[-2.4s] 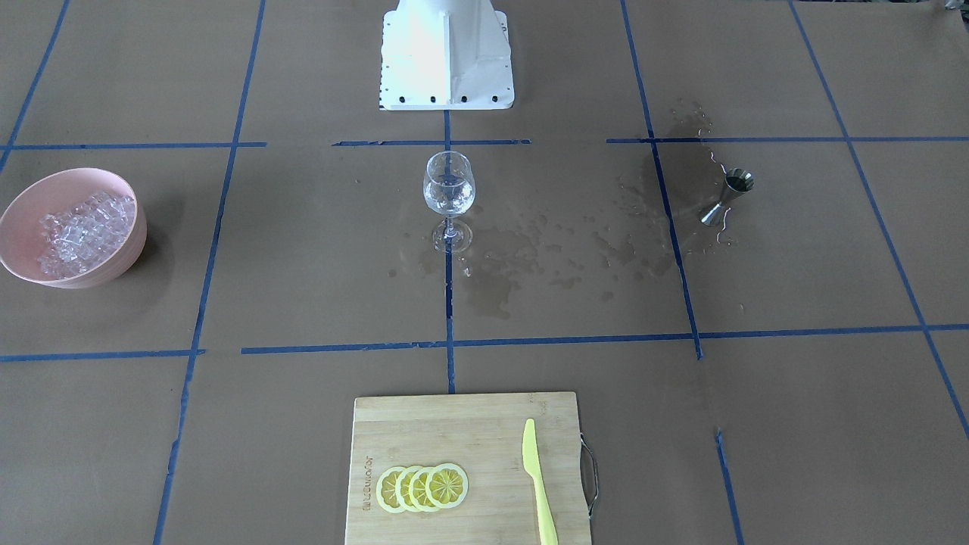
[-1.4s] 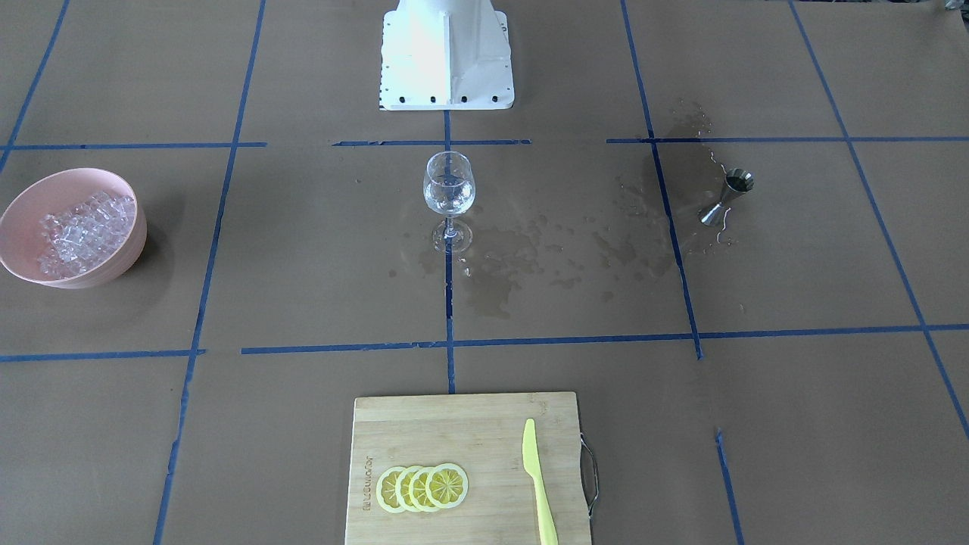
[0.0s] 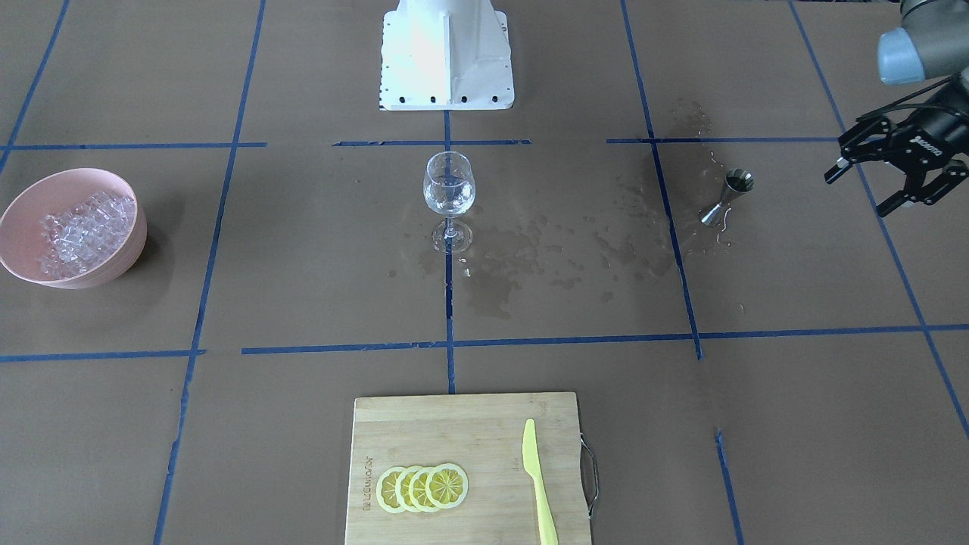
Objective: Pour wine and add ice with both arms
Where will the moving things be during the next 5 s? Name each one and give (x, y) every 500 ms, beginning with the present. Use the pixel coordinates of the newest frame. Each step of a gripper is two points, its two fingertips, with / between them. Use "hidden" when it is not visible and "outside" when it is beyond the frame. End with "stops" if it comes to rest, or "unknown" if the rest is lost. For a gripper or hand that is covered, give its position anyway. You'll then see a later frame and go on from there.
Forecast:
robot's left gripper: (858, 210)/(807, 181) (835, 195)/(782, 171) (798, 179)/(748, 158) (775, 173)/(726, 156) (771, 180)/(720, 168) (754, 187)/(705, 175) (755, 196)/(705, 188) (744, 204)/(694, 197) (747, 207)/(698, 200) stops

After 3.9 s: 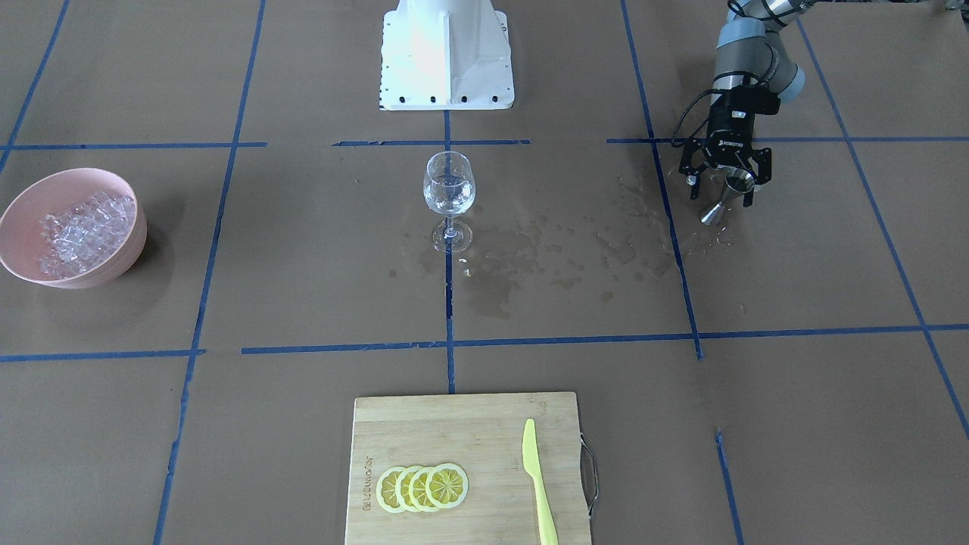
steel jigger: (727, 195) (727, 195) (727, 195) (727, 195) (727, 195) (722, 187) (718, 178) (669, 162) (605, 152) (543, 147) (517, 151)
robot's left gripper: (746, 206)/(696, 200) (748, 208)/(699, 201) (748, 210)/(702, 204) (747, 210)/(704, 205) (741, 212)/(708, 207) (730, 212)/(719, 211) (724, 202)/(712, 200) (675, 180)/(662, 176) (594, 172)/(581, 169) (552, 168)/(539, 168) (515, 169)/(503, 169)

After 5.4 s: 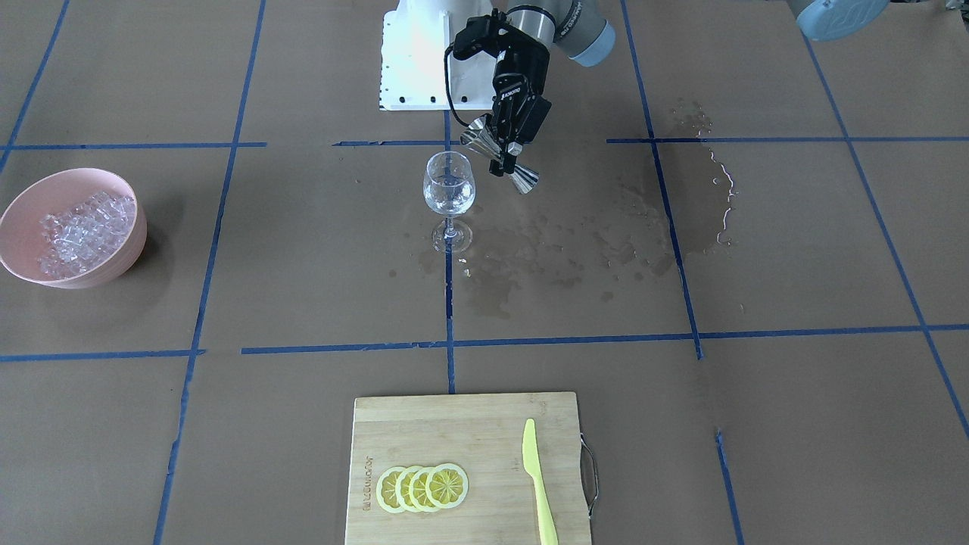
steel jigger: (500, 156) (499, 160) (498, 163) (498, 166) (505, 159) (523, 154) (600, 165) (678, 163) (756, 162) (758, 168) (760, 174)
robot's left gripper: (507, 172)/(498, 175) (498, 176)/(492, 180) (495, 180)/(492, 185) (503, 179)/(503, 185) (501, 173)/(504, 179) (527, 164)/(525, 172) (606, 179)/(597, 184) (715, 179)/(701, 180) (761, 179)/(746, 178) (775, 200)/(762, 199) (778, 204)/(765, 203)

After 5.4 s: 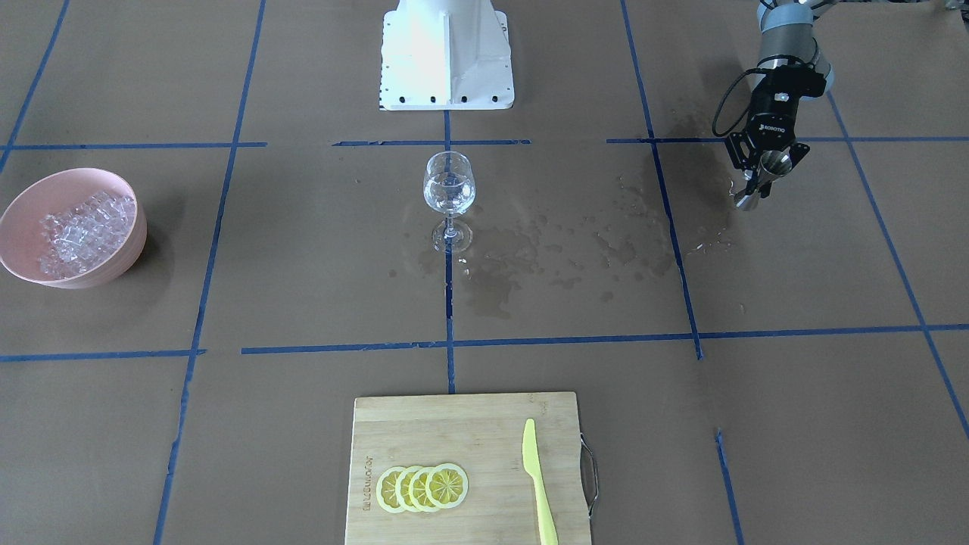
steel jigger: (762, 179) (735, 173) (729, 173) stops
robot's left gripper: (764, 197)/(752, 195) (732, 190)/(721, 187) (727, 191)/(716, 188) (730, 191)/(713, 186) (733, 189)/(704, 181) (758, 179)/(713, 162) (811, 153)/(767, 132) (852, 152)/(809, 129) (903, 228)/(851, 208) (948, 275)/(892, 255) (966, 265)/(911, 252)
robot's right gripper: outside outside outside outside outside outside outside outside outside (75, 213)/(17, 224) (98, 220)/(39, 225)

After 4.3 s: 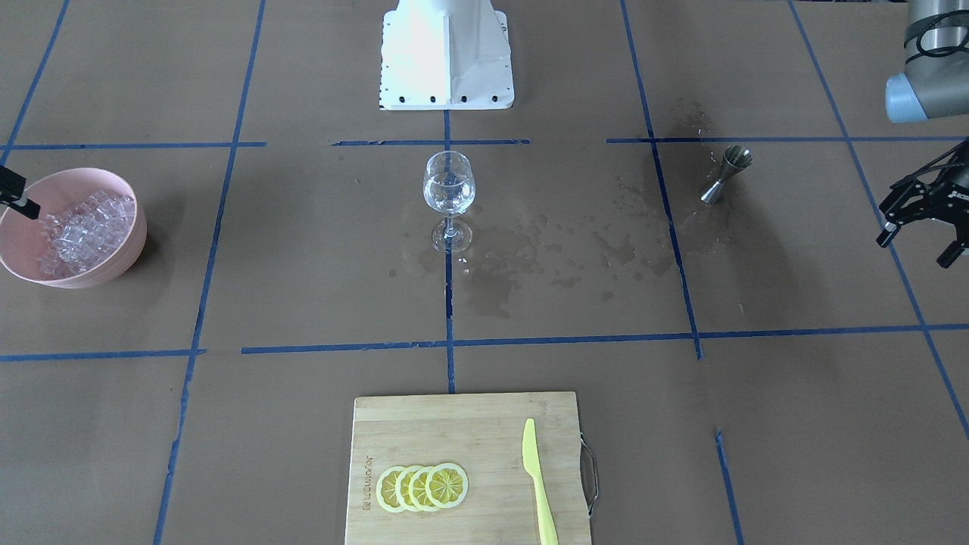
clear ice cube: (79, 233) (79, 233) (79, 233) (79, 233) (102, 226) (143, 212) (234, 189) (418, 151) (429, 166) (440, 181) (448, 192)
robot's left gripper: (938, 263)/(881, 244) (951, 271)/(896, 252) outside/(919, 253) outside/(921, 253) outside/(921, 249) outside/(921, 245) outside/(920, 244) outside/(920, 245) outside/(920, 244) outside/(920, 245) outside/(926, 243)
robot's right gripper: (36, 214)/outside (95, 216)/(36, 224) (103, 224)/(46, 225) (100, 229)/(57, 228) (92, 231)/(76, 231) (111, 208)/(94, 210) (296, 184)/(282, 185) (444, 147)/(429, 147) (464, 149)/(446, 149) (443, 158)/(396, 157) (253, 209)/(195, 205)

